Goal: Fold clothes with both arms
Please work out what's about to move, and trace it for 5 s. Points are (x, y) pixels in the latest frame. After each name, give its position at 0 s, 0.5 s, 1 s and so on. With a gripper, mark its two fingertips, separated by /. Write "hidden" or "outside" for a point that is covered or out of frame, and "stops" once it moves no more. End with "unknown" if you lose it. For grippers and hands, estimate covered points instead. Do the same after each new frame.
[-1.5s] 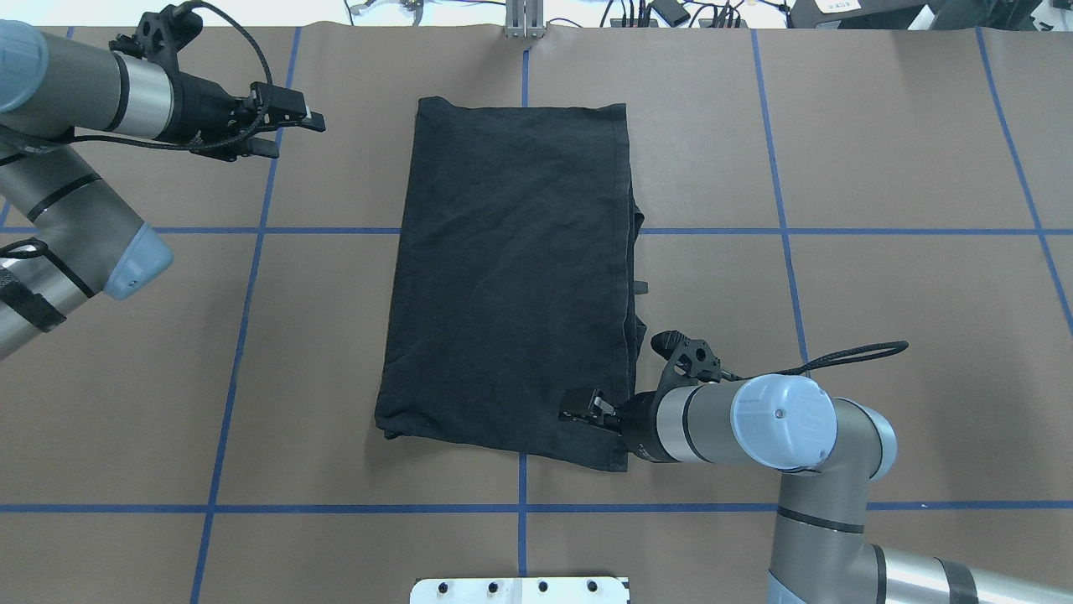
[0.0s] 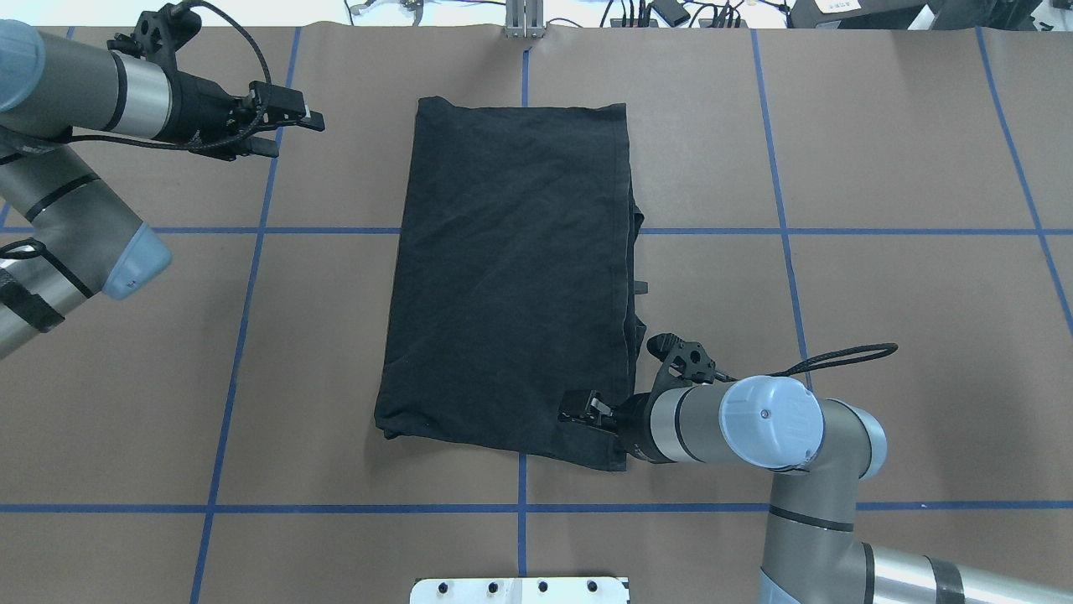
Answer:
robot's right gripper: (563, 416)/(613, 443) (566, 405)/(609, 430) (565, 406)/(615, 435) (562, 420)/(613, 447) (558, 417)/(608, 446) (556, 420)/(581, 435) (566, 424)/(572, 428) (564, 408)/(566, 409) (565, 409)/(573, 415) (559, 407)/(597, 434) (554, 414)/(603, 447)

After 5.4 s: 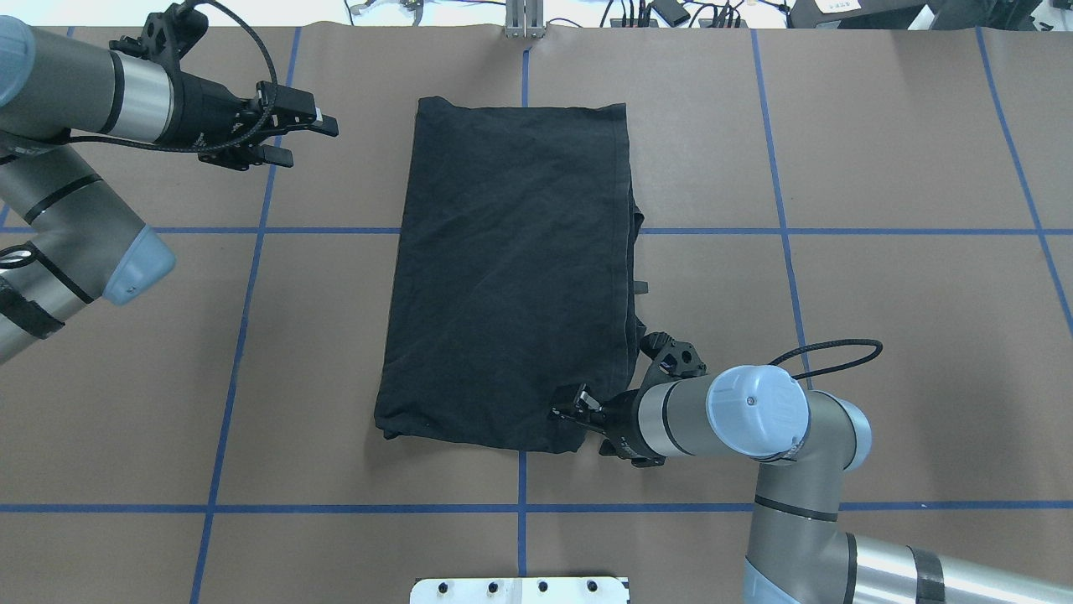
robot's left gripper: (294, 159)/(336, 131) (294, 159)/(335, 131) (295, 159)/(337, 131) (328, 240)/(370, 211) (340, 350)/(384, 324) (362, 391)/(407, 368) (371, 420)/(416, 400) (376, 430)/(418, 412) (392, 431)/(417, 421) (409, 425)/(411, 424) (423, 439)/(424, 438)
robot's right gripper: (553, 415)/(600, 447) (557, 414)/(583, 433) (568, 417)/(570, 419) (568, 414)/(570, 416) (569, 408)/(571, 410) (575, 402)/(578, 404) (578, 399)/(580, 401) (579, 399)/(582, 400) (581, 398)/(583, 400) (587, 405)/(589, 406) (626, 446)/(628, 448)

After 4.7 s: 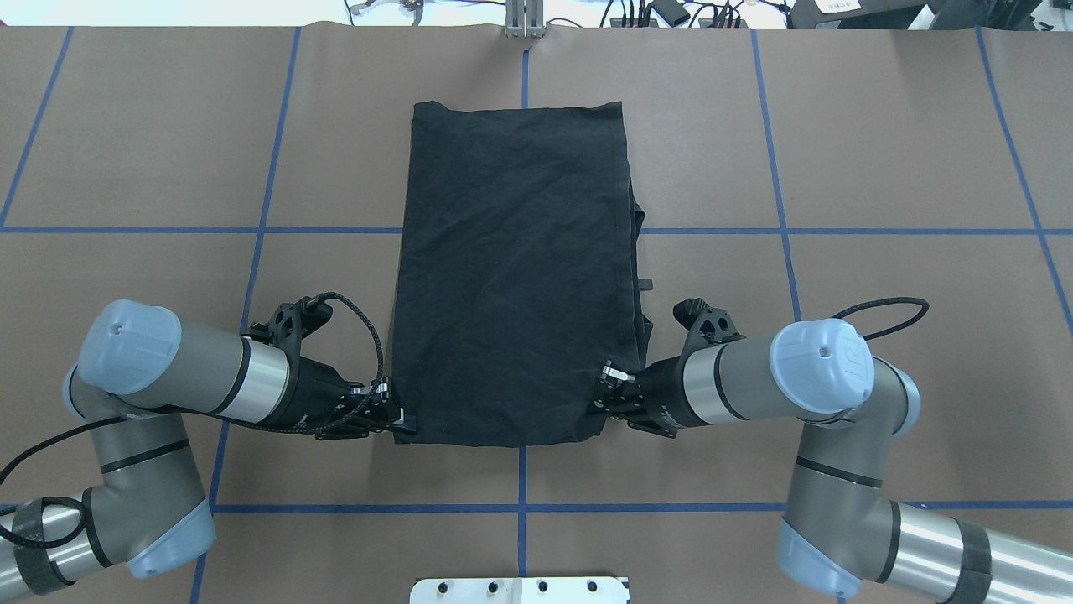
black shirt: (518, 280) (525, 301) (532, 321) (535, 285) (536, 266) (536, 250) (535, 236) (534, 230) (531, 224) (535, 216) (537, 212)
robot's left gripper: (416, 428)/(417, 427) (429, 455)/(430, 455) (435, 474)/(436, 473) (435, 399)/(436, 398) (446, 262)/(447, 261) (430, 203)/(432, 202) (430, 188)/(431, 187) (426, 178)/(427, 177) (423, 164)/(424, 163) (424, 158)/(425, 157) (432, 154)/(433, 153)
robot's right gripper: (603, 419)/(605, 421) (627, 464)/(629, 466) (616, 463)/(619, 465) (617, 373)/(619, 375) (607, 281)/(610, 283) (593, 215)/(595, 217) (604, 179)/(606, 181) (593, 165)/(595, 168) (587, 138)/(589, 141) stops

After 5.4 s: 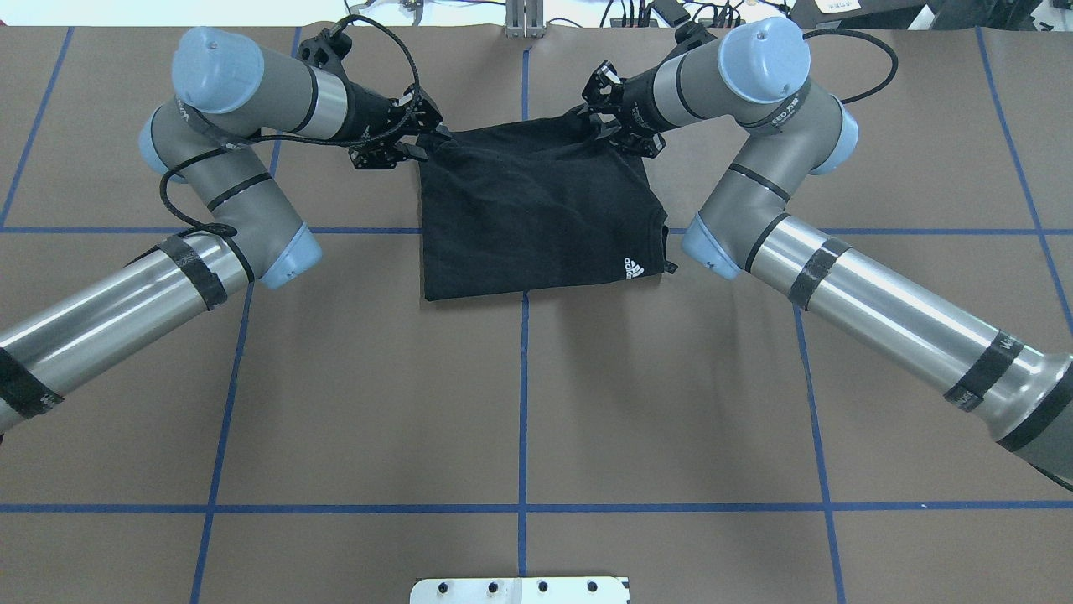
robot's left gripper: (426, 154)/(445, 135) (364, 124)/(405, 88) (253, 118)/(294, 90) (90, 102)/(135, 96) outside/(13, 119) outside outside outside outside outside outside
robot's right gripper: (582, 117)/(596, 135) (557, 88)/(594, 136) (580, 67)/(629, 108) (758, 86)/(812, 108) (906, 160)/(964, 157) (993, 199)/(1049, 185) (1063, 170)/outside outside outside outside outside

